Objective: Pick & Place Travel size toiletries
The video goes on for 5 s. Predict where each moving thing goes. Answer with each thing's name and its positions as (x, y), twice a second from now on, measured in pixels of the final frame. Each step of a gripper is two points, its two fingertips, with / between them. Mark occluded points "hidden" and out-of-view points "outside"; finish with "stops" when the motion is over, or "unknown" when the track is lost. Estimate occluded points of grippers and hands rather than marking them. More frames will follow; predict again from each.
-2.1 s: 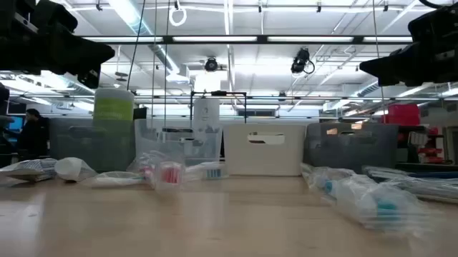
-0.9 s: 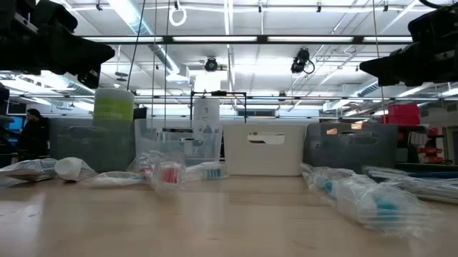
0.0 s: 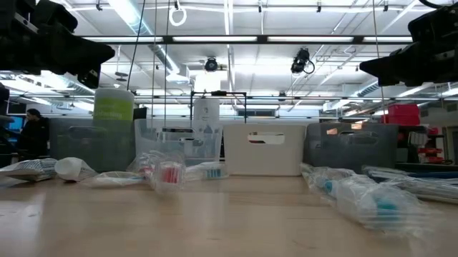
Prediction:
robot's left gripper: (113, 55)/(111, 52) (113, 55)/(111, 52) (115, 53)/(112, 50) (117, 48)/(115, 45) (117, 40)/(115, 36) (118, 39)/(116, 36) (116, 22)/(114, 19) (122, 9)/(122, 8) outside outside outside
robot's right gripper: (361, 67)/(360, 68) (361, 67)/(360, 68) (361, 68)/(360, 68) (361, 67)/(360, 68) (361, 66)/(360, 66) (363, 59)/(362, 60) (360, 41)/(359, 42) (359, 25)/(359, 26) outside outside outside

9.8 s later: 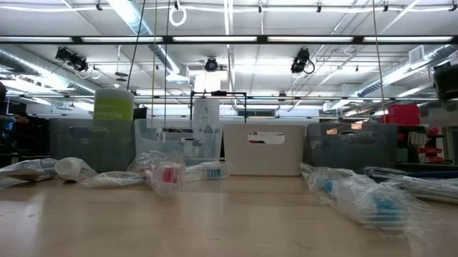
wrapped green toothbrush: hidden hidden (429, 32) (335, 31) (307, 24) (304, 34) (286, 32) (266, 42) (247, 35) (238, 8) hidden
robot's right gripper: outside outside outside/(446, 77) (374, 61)/(366, 60) (337, 43)/(336, 47) (330, 44)/(334, 51) (304, 35)/(308, 43) (276, 43)/(280, 51) (255, 36)/(258, 45) (244, 15)/(246, 25) outside

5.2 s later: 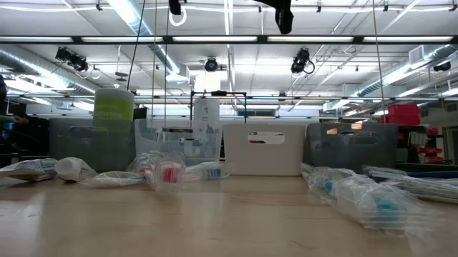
wrapped green toothbrush: hidden hidden hidden hidden hidden (204, 17) (188, 60) (189, 95) (189, 112) (188, 137) (188, 146)
robot's left gripper: outside outside outside outside outside outside (198, 62)/(200, 59) (198, 98)/(201, 95) (195, 102)/(204, 93) (199, 91)/(211, 74) (210, 16)/(213, 1)
robot's right gripper: outside outside outside outside/(240, 0) outside outside outside outside outside/(266, 1) outside/(266, 0) outside

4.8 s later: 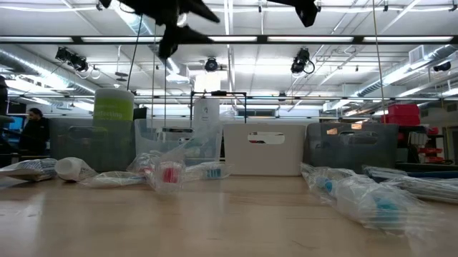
robot's left gripper: (213, 38)/(219, 19) outside outside outside outside outside outside outside (194, 19)/(182, 5) (200, 66)/(164, 48) (193, 117)/(143, 104)

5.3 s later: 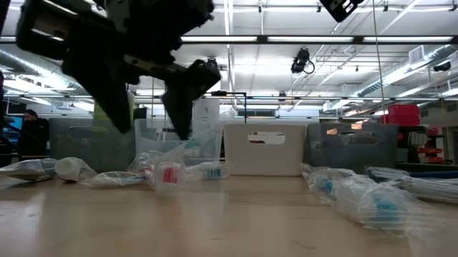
wrapped red toothbrush: (159, 171) (161, 172) (166, 173) (155, 174) (170, 158) (191, 137) (203, 108) (183, 88) (182, 65) (195, 54) (195, 62)
robot's left gripper: (186, 140)/(129, 133) (182, 171)/(121, 172) (178, 184)/(121, 188) (168, 185)/(137, 187) (175, 179)/(164, 180) (203, 149)/(196, 149) (225, 107)/(219, 106) (198, 96)/(193, 95) (206, 65)/(203, 64) (215, 53)/(216, 52) (211, 68)/(213, 67)

